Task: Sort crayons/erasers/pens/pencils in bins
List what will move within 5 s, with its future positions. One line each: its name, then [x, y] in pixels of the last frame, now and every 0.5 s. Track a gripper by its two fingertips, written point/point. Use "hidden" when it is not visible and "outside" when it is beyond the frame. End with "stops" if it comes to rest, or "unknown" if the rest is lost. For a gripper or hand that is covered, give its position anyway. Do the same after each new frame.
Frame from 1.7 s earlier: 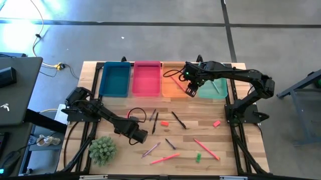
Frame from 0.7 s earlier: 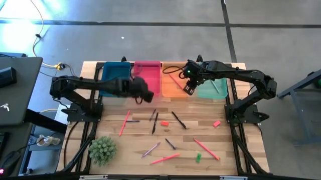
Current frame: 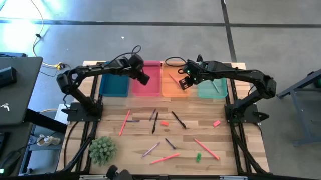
robot's left gripper: [143, 77]/[144, 78] [144, 81]/[145, 82] [144, 81]/[146, 83] [145, 76]/[147, 80] [143, 67]/[145, 70] [142, 61]/[145, 64] [143, 61]/[145, 64] [142, 62]/[144, 65] [142, 62]/[144, 66] [142, 62]/[144, 66] [144, 65]/[147, 68]
robot's right gripper: [186, 83]/[189, 81] [183, 89]/[186, 87] [180, 100]/[183, 99] [181, 111]/[184, 109] [180, 116]/[185, 113] [181, 124]/[185, 121] [181, 126]/[185, 123] [182, 127]/[185, 125] [185, 127]/[185, 126] [184, 121]/[185, 120] [192, 98]/[193, 98]

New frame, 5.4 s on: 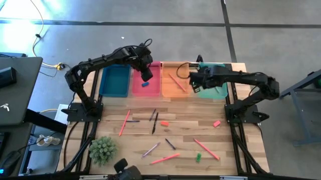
black pen: hidden [195, 59] [195, 64] [195, 69] [198, 68] [198, 67] [203, 78] [205, 83] stops
robot's left gripper: [147, 70]/[149, 73] [148, 78]/[151, 82] [145, 85]/[148, 89] [148, 94]/[151, 97] [148, 102]/[151, 105] [149, 110]/[152, 113] [149, 114]/[152, 116] [149, 115]/[153, 117] [149, 114]/[151, 115] [150, 115]/[150, 115] [150, 108]/[150, 108]
robot's right gripper: [206, 83]/[207, 82] [212, 78]/[213, 78] [209, 85]/[210, 84] [209, 90]/[210, 89] [210, 88]/[211, 88] [208, 88]/[210, 86] [208, 87]/[211, 86] [209, 84]/[211, 82] [209, 80]/[212, 79] stops

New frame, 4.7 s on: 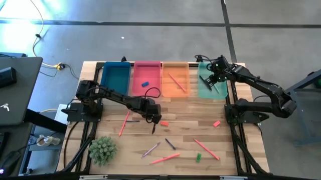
robot's left gripper: [150, 115]/[150, 115] [146, 100]/[146, 100] [128, 84]/[128, 84] [120, 84]/[120, 84] [118, 85]/[118, 85] [118, 87]/[119, 87] [117, 88]/[119, 89] [119, 86]/[122, 87] [122, 76]/[125, 78] [124, 77]/[127, 79] [125, 82]/[127, 84]
robot's right gripper: [210, 79]/[213, 77] [210, 79]/[213, 77] [210, 79]/[213, 77] [209, 78]/[212, 77] [195, 76]/[197, 75] [185, 78]/[187, 76] [185, 77]/[187, 75] [178, 86]/[180, 83] [173, 99]/[175, 95] [172, 109]/[173, 105] [169, 118]/[170, 113]

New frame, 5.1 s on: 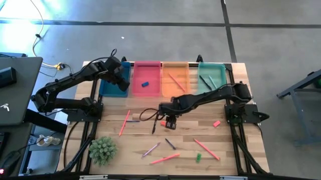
robot's right gripper: [168, 119]/[169, 114] [165, 125]/[166, 120] [166, 126]/[166, 121] [166, 127]/[167, 123] [167, 126]/[167, 124] [165, 127]/[165, 125] [158, 120]/[158, 118] [150, 97]/[151, 95] [148, 81]/[149, 79] [148, 87]/[149, 86] [149, 89]/[151, 88]

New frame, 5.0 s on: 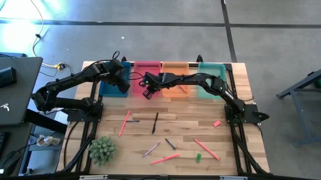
robot's left gripper: [124, 83]/[126, 85] [123, 83]/[126, 85] [124, 83]/[126, 85] [122, 88]/[125, 90] [122, 100]/[125, 102] [122, 110]/[125, 111] [121, 116]/[124, 117] [121, 121]/[125, 122] [122, 125]/[126, 125] [121, 126]/[125, 126] [123, 125]/[123, 125]
robot's right gripper: [149, 89]/[151, 88] [149, 88]/[152, 85] [151, 78]/[154, 75] [159, 77]/[161, 73] [170, 67]/[171, 63] [182, 70]/[183, 66] [186, 71]/[188, 67] [189, 73]/[191, 69] stops

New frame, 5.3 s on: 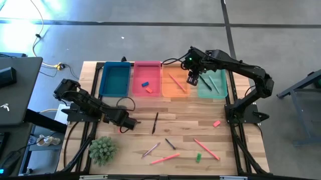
pink pencil: [124, 120] [127, 110] [138, 97] [147, 89] [150, 85] [153, 82] [153, 81] [153, 81] [154, 80] hidden hidden
robot's left gripper: [121, 122]/[121, 122] [126, 112]/[126, 112] [139, 102]/[139, 102] [148, 91]/[148, 91] [153, 81]/[153, 81] [154, 80]/[154, 80] [154, 79]/[154, 79] [154, 79]/[154, 79] [153, 77]/[154, 79] [149, 74]/[152, 78] [147, 77]/[150, 80]
robot's right gripper: [190, 74]/[191, 70] [188, 76]/[190, 71] [177, 77]/[178, 73] [171, 74]/[173, 71] [163, 71]/[164, 66] [155, 74]/[157, 68] [153, 74]/[154, 72] [153, 72]/[154, 72] [155, 74]/[155, 74] [165, 71]/[165, 71] [171, 69]/[171, 69]

